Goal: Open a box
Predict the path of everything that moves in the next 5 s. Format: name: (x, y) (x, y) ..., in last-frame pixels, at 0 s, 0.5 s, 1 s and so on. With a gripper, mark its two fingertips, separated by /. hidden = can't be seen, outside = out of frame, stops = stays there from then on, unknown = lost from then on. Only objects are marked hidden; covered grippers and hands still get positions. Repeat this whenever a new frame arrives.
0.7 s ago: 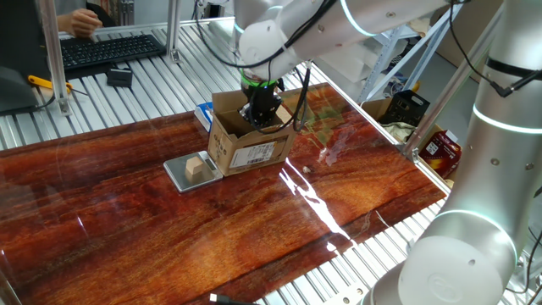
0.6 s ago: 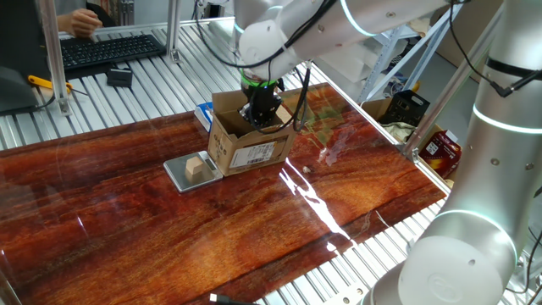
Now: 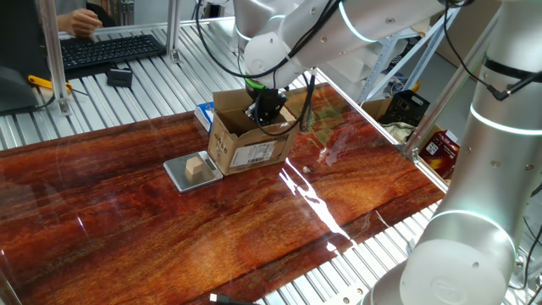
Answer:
gripper: (267, 127)/(267, 127) (270, 125)/(270, 125) (273, 122)/(273, 122) (275, 119)/(275, 119) (278, 116)/(278, 116) (280, 112)/(280, 112) (285, 111)/(285, 111) (285, 107)/(285, 107) stops

